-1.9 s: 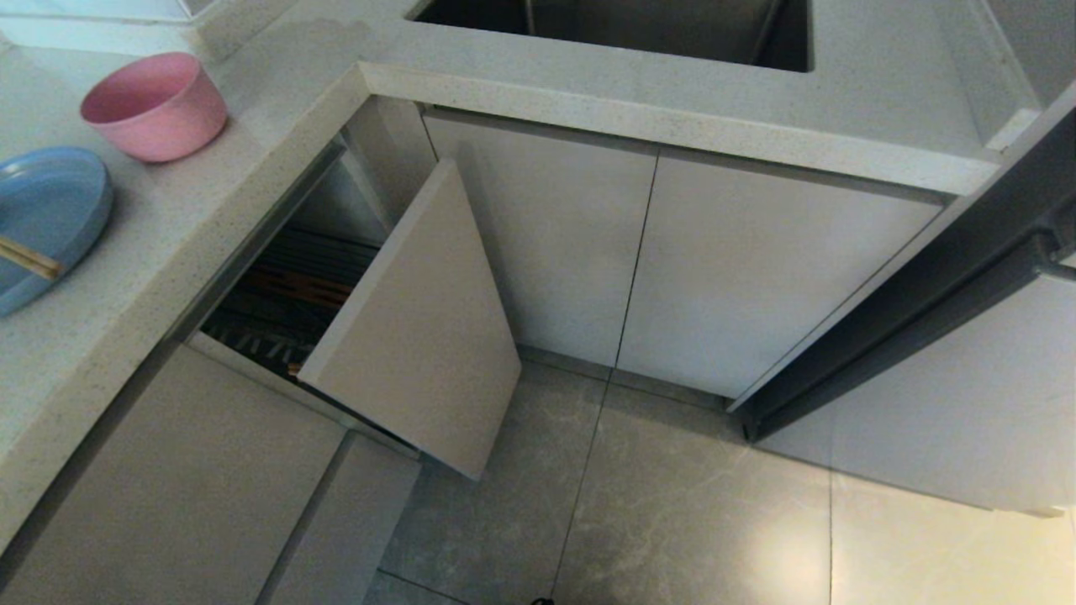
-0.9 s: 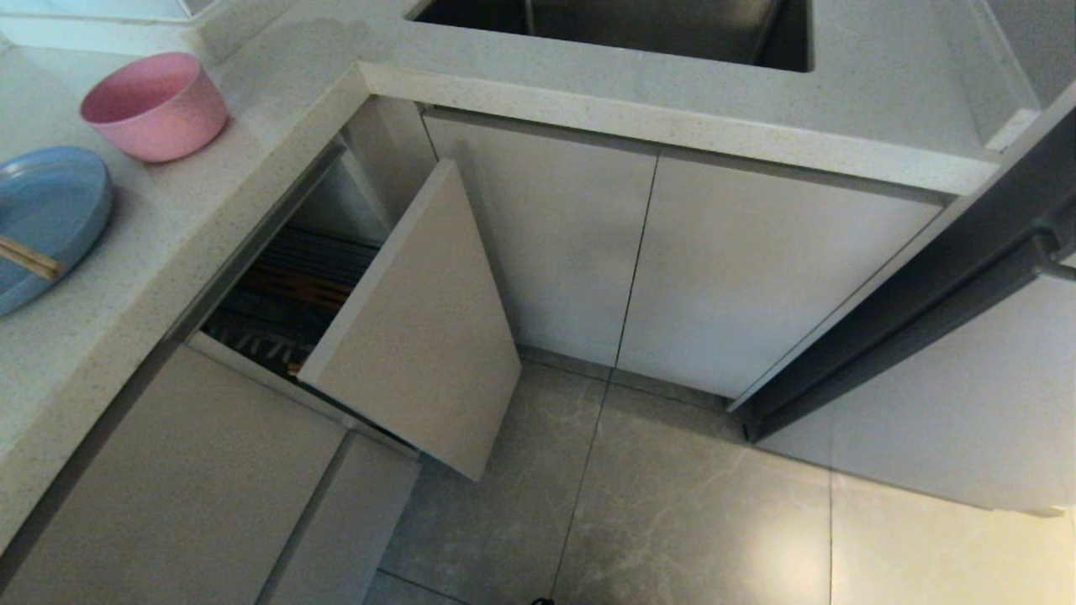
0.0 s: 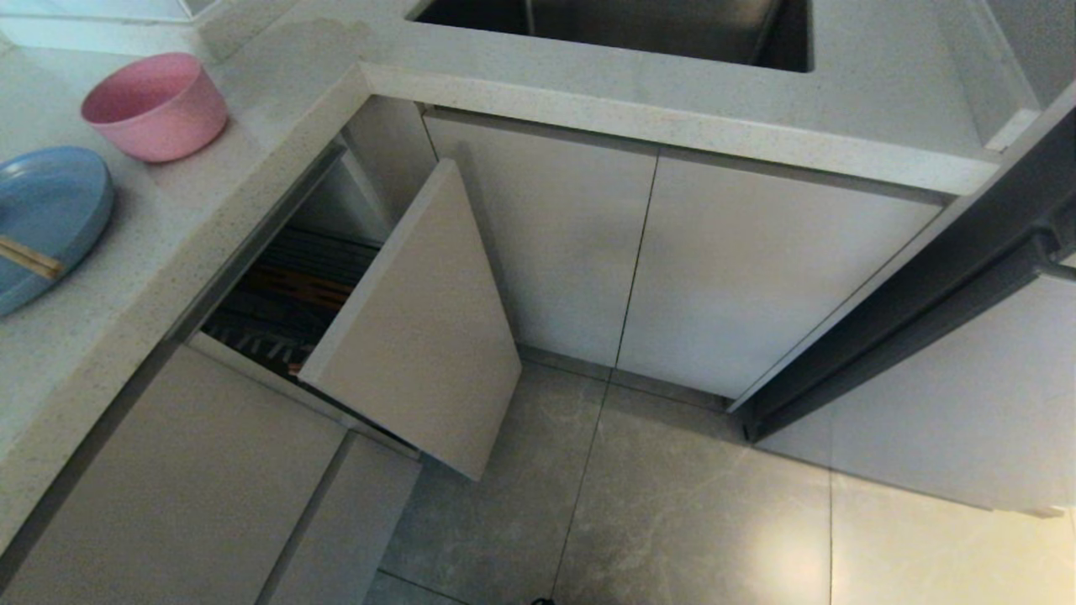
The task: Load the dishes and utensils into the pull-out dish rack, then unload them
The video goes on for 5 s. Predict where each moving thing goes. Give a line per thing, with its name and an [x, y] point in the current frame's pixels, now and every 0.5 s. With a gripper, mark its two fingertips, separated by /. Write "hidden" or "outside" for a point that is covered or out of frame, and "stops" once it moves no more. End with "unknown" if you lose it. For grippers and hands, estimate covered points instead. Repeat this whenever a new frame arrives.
pull-out dish rack drawer: [350, 328] [350, 328] [350, 328] [350, 328] [350, 328] [350, 328] [354, 329] [384, 335] [409, 340] [413, 341] [438, 347]
robot's left gripper: outside outside [190, 310]/[192, 311] [284, 314]/[286, 314] [298, 299]/[347, 317] [331, 303]/[394, 328] [358, 309]/[426, 337] [400, 318]/[468, 350] [437, 322]/[505, 355] [465, 321]/[533, 355] [504, 318]/[574, 351]

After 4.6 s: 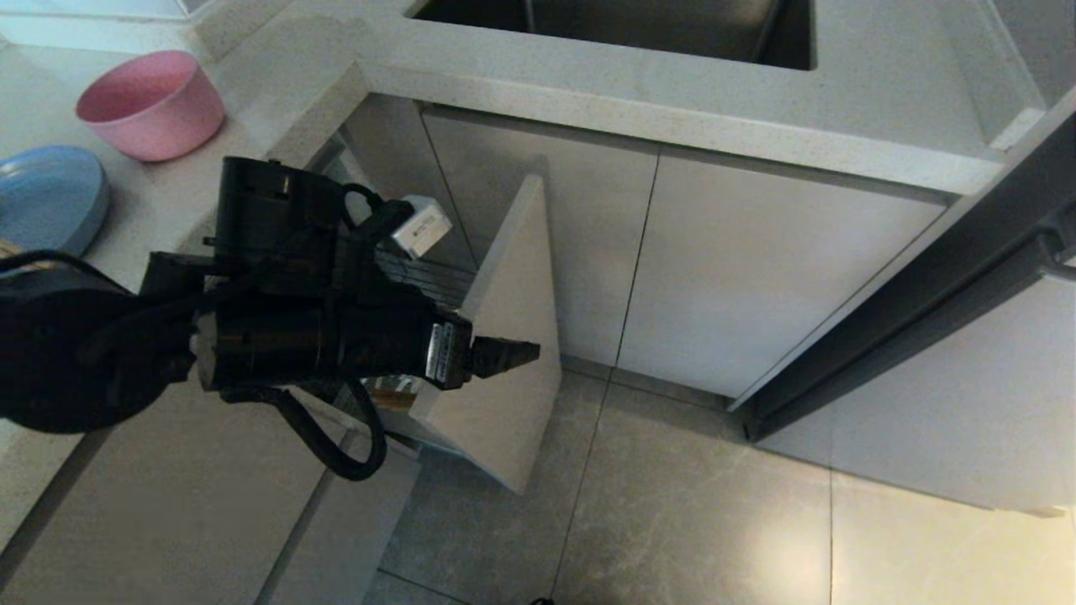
pull-out dish rack drawer: [414, 341] [444, 349] [473, 357] [485, 359] stops
robot's left gripper: [471, 318]/[540, 351] [511, 314]/[581, 346] [549, 310]/[623, 342] [583, 309]/[662, 342] [614, 316]/[698, 349] [640, 316]/[730, 349] [651, 308]/[748, 340] [617, 278]/[717, 307] [559, 247]/[656, 285] [536, 199]/[649, 236] [406, 47]/[477, 58]

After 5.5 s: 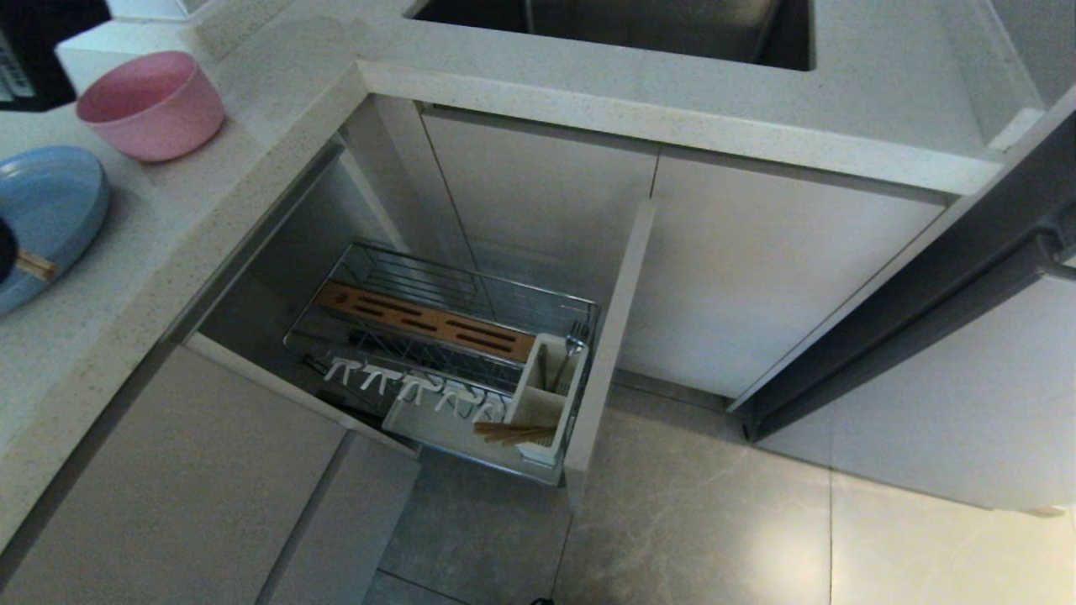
robot's left gripper: outside outside outside outside outside outside outside outside outside outside [140, 17]/[142, 17]

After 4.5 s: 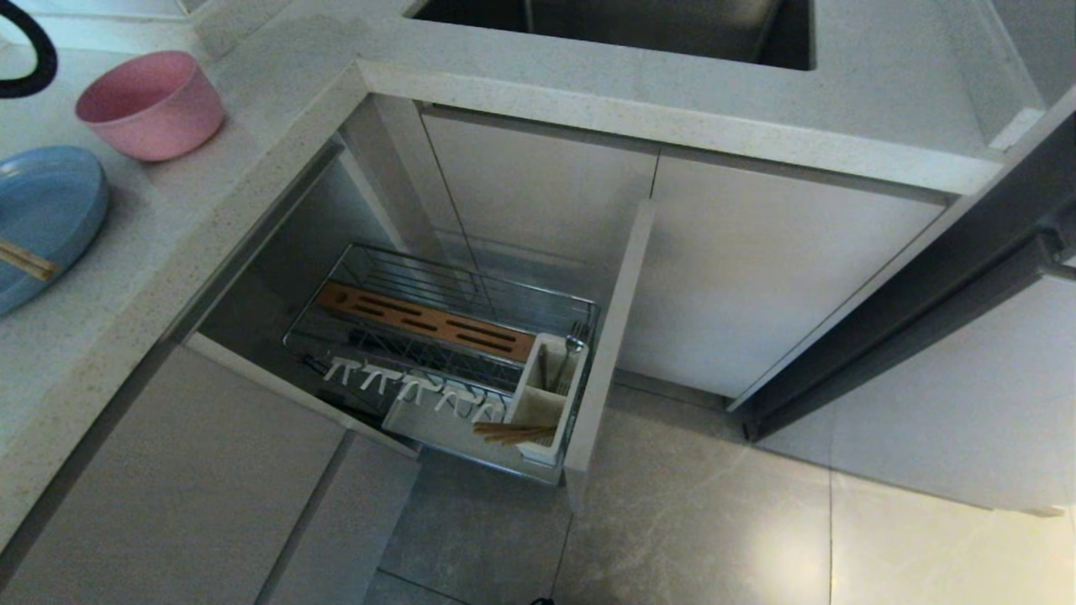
pink bowl: [153, 106] [153, 106] [153, 106] [153, 106] [153, 106] [153, 106] [152, 106] [144, 108] [127, 97] [85, 71] [43, 44]
robot's left gripper: outside [144, 22]/[146, 21] [149, 36]/[152, 35] [116, 42]/[189, 31] [127, 69]/[226, 57] [150, 84]/[255, 74] [164, 83]/[244, 75] [198, 74]/[203, 74] [167, 32]/[170, 31] outside outside

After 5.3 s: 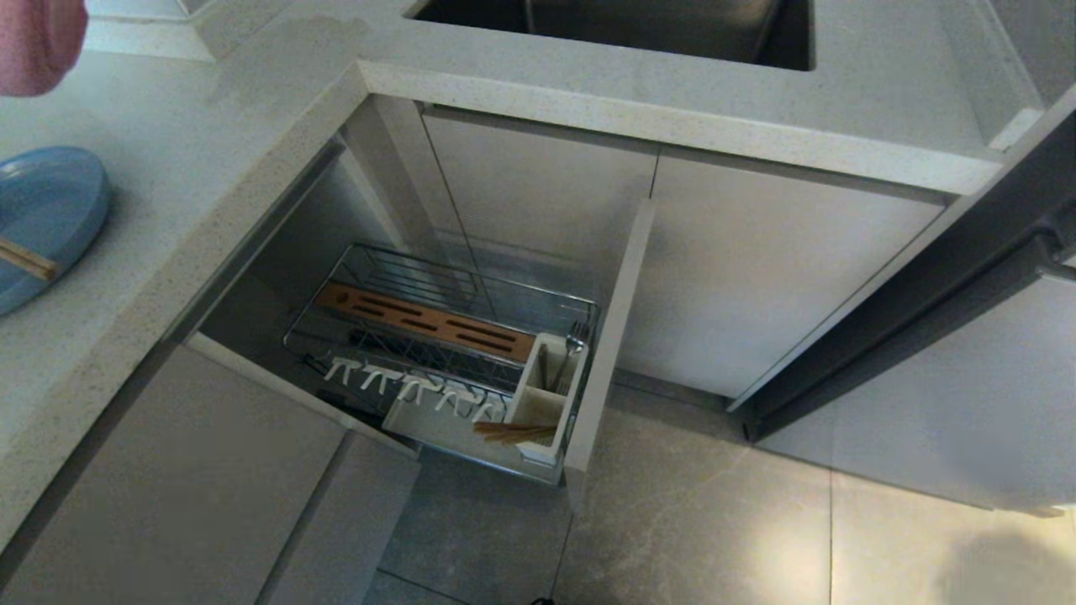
pink bowl: [20, 30] [101, 13] [225, 62] [365, 143] [412, 195] [447, 238] [466, 261] [472, 268] [472, 268] [474, 269] [477, 277]
robot's left gripper: outside outside outside [331, 71]/[330, 67] [392, 160]/[392, 157] [430, 190]/[430, 187] [448, 217]/[448, 215] [454, 225]/[454, 223] [455, 234]/[455, 232] [457, 233]/[457, 231] [461, 244]/[460, 243]

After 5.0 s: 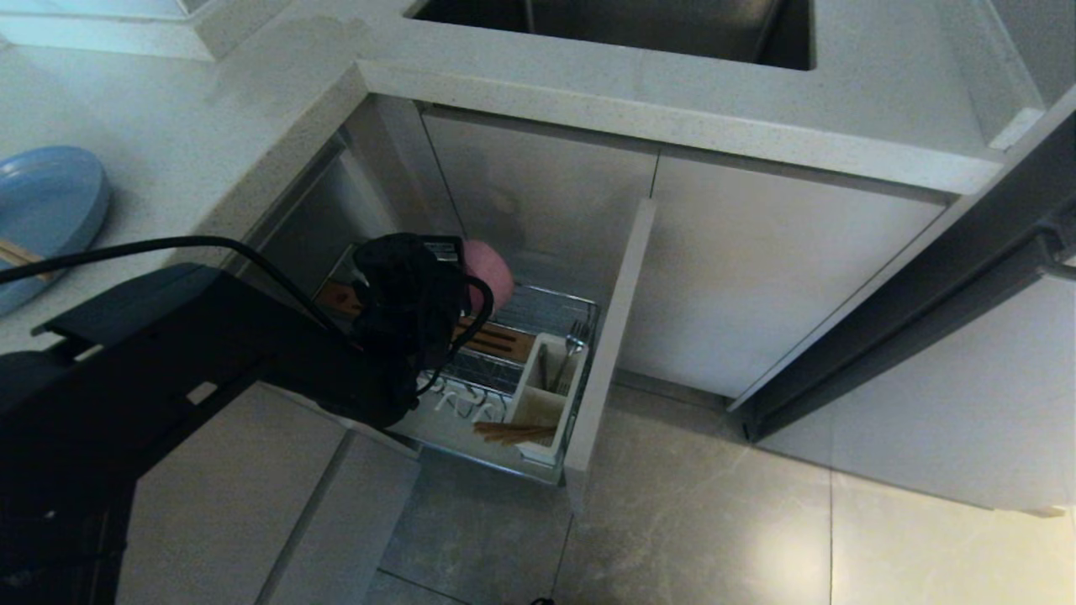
robot's left gripper: [461, 244]/[460, 243] [462, 254]/[462, 252] [464, 256]/[464, 254] [470, 265]/[470, 259] [468, 277]/[467, 235] [460, 268]/[456, 210] [449, 263]/[444, 192] [447, 241]/[443, 198] [454, 267]/[454, 265] [437, 250]/[439, 248] [194, 89]/[197, 89]

